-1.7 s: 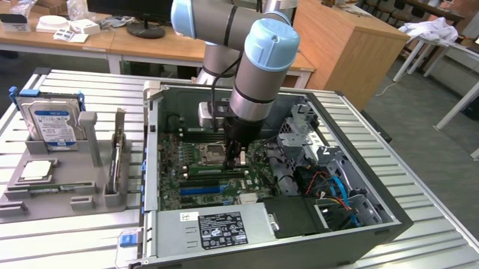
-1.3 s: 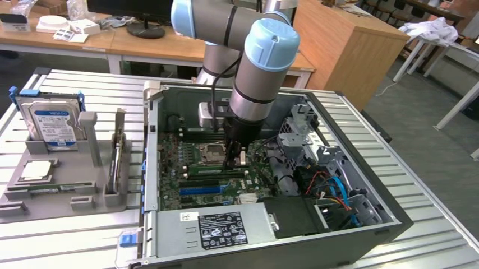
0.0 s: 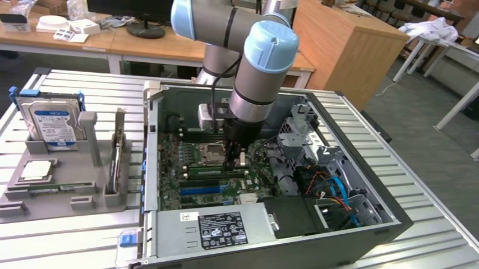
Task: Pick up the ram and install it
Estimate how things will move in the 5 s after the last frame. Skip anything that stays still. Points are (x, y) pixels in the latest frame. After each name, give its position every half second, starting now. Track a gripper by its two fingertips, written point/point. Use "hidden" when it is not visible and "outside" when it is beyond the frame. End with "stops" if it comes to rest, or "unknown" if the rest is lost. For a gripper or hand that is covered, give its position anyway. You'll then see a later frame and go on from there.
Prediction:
gripper: (227, 169)/(227, 170) (227, 170)/(227, 170) (227, 170)/(227, 170) (226, 168)/(227, 172) (226, 165)/(228, 175) (226, 165)/(228, 175) (226, 163)/(228, 173) (227, 161)/(229, 171) stops

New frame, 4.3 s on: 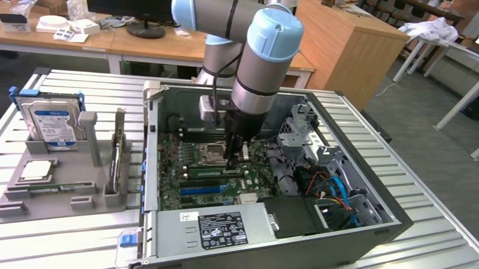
gripper: (228, 159)/(230, 169) (228, 159)/(230, 169) (228, 159)/(230, 169) (228, 158)/(230, 167) (229, 155)/(231, 164) (230, 151)/(232, 161) (230, 148)/(233, 158) (231, 146)/(234, 155) (232, 142)/(235, 152) (233, 138)/(236, 148) (234, 134)/(237, 144)

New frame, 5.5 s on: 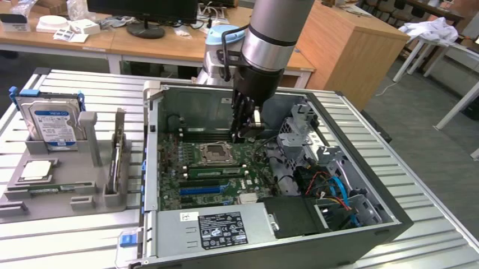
gripper: (235, 132)/(237, 142) (235, 132)/(237, 142) (235, 132)/(237, 142) (235, 134)/(237, 141) (236, 137)/(236, 137) (236, 137)/(236, 137) (238, 137)/(238, 137) (242, 137)/(242, 137) (244, 137)/(244, 137) (247, 137)/(247, 137) (249, 137)/(250, 137)

